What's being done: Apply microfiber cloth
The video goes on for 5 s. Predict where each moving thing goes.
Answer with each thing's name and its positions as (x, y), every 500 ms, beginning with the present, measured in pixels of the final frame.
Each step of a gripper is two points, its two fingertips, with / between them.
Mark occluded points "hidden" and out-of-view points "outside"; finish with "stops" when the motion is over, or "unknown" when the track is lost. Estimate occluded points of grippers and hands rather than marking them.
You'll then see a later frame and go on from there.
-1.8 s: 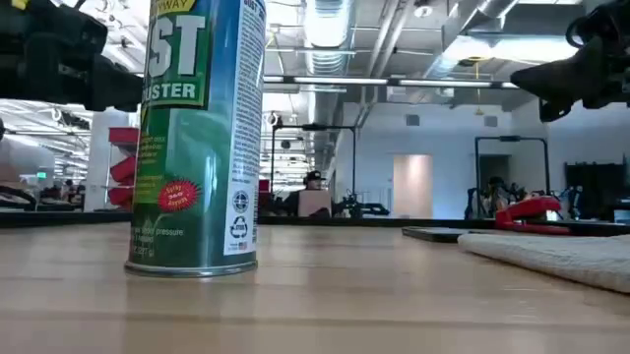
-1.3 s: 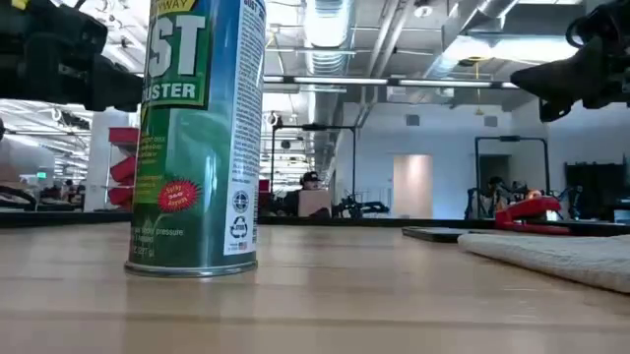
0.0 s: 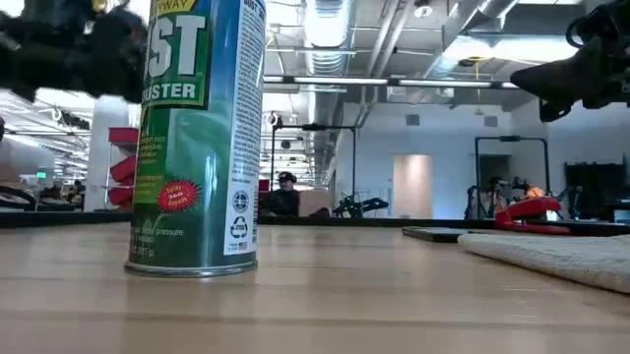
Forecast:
black smartphone: (449, 234) (449, 234) (449, 234) (449, 234) (449, 234) (451, 234) (451, 234) (437, 234) (418, 234) (387, 234) (355, 233)
left gripper: (222, 96)/(219, 96) (318, 124)/(315, 126) (393, 153)/(390, 155) (420, 165)/(417, 168) (434, 189)/(432, 191) (436, 217)/(433, 219) (437, 228)/(434, 230) (423, 229)/(419, 230) (403, 229)/(399, 230) (371, 227)/(367, 229) (337, 189)/(333, 190)

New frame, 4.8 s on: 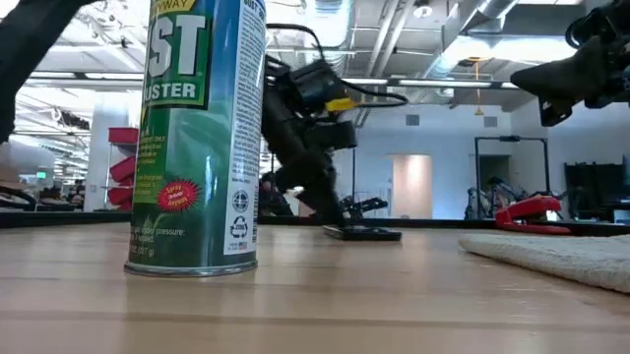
black smartphone: (362, 233) (343, 233) stops
left gripper: (345, 226)/(342, 227) (323, 134)/(320, 135) (283, 94)/(279, 96) (232, 122)/(228, 124) (219, 132)/(215, 134) (216, 136)/(212, 138) (213, 139)/(209, 141) (211, 144)/(207, 146) (207, 176)/(204, 178) (208, 204)/(204, 206) (208, 210)/(204, 212)
right gripper: (511, 77)/(512, 81) (509, 77)/(510, 81) (492, 87)/(494, 91) (470, 96)/(472, 100) (454, 124)/(456, 127) (439, 155)/(442, 158) (424, 186)/(427, 189) (409, 196)/(413, 200) (389, 178)/(392, 182) (388, 189)/(400, 195) (383, 196)/(398, 204)

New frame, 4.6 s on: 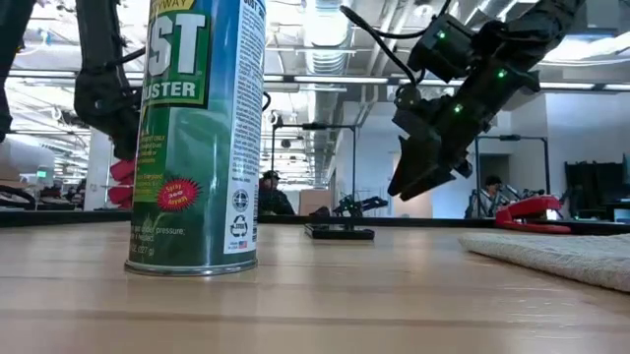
left gripper: (208, 208)/(204, 210) (208, 210)/(204, 212) (208, 211)/(204, 213) (208, 212)/(204, 214) (208, 212)/(204, 214) (210, 212)/(206, 214) (227, 211)/(223, 213) (246, 216)/(242, 218) (249, 218)/(245, 220) (273, 222)/(269, 224) (296, 226)/(293, 229)
right gripper: (389, 193)/(403, 200) (381, 196)/(396, 206) (374, 200)/(390, 212) (372, 201)/(387, 216) (383, 195)/(392, 216) (369, 196)/(376, 215) (369, 201)/(378, 222) (363, 211)/(376, 231) (365, 213)/(377, 232) (369, 214)/(382, 232) (372, 215)/(387, 233)

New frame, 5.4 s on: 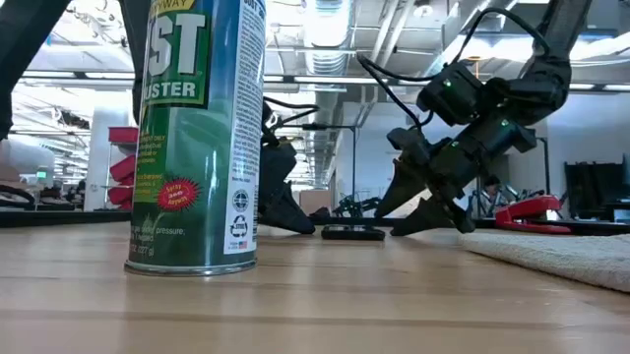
black smartphone: (352, 233) (365, 230) (415, 218) (412, 213) (402, 185) (393, 153) (388, 116) (382, 78) (381, 61) (382, 59) (383, 50)
left gripper: (315, 229)/(312, 232) (334, 229)/(331, 232) (384, 229)/(381, 232) (382, 224)/(380, 227) (375, 193)/(372, 196) (370, 163)/(367, 166) (367, 133)/(364, 136) (364, 103)/(361, 106) (362, 87)/(360, 90) (362, 80)/(360, 83) (366, 76)/(364, 79)
right gripper: (375, 216)/(391, 233) (373, 216)/(390, 233) (374, 219)/(389, 232) (375, 220)/(382, 223) (368, 186)/(374, 190) (363, 150)/(369, 154) (363, 110)/(368, 113) (362, 69)/(367, 72) (363, 52)/(368, 54) (364, 50)/(369, 52) (364, 43)/(368, 45)

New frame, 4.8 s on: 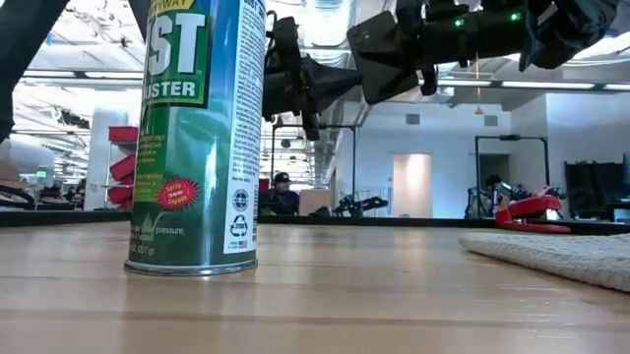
black smartphone: (383, 57) (382, 40) (381, 23) (378, 14) (373, 10) (367, 6) (372, 3) (385, 31) (362, 58) (329, 82) (317, 113)
left gripper: (362, 76)/(360, 79) (371, 77)/(369, 79) (380, 77)/(378, 80) (383, 74)/(381, 77) (382, 69)/(380, 72) (381, 63)/(379, 66) (354, 75)/(352, 79) (309, 80)/(307, 84) outside outside outside
right gripper: (364, 49)/(369, 51) (363, 33)/(367, 35) (361, 16)/(366, 18) (357, 13)/(362, 15) (351, 19)/(356, 21) (346, 24)/(351, 26) (352, 27)/(357, 29) (378, 64)/(383, 63) (354, 91)/(359, 89) (317, 114)/(322, 112) (297, 148)/(304, 145)

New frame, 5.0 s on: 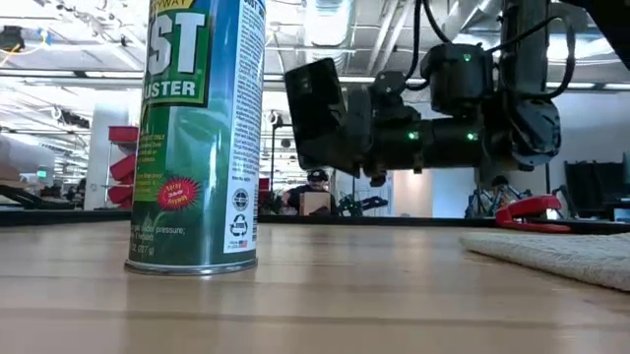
black smartphone: (318, 114) (300, 102) (290, 117) (286, 116) (283, 108) stops
right gripper: (298, 148)/(305, 146) (278, 134)/(285, 132) (268, 151)/(275, 148) (263, 149)/(270, 147) (259, 141)/(266, 139) stops

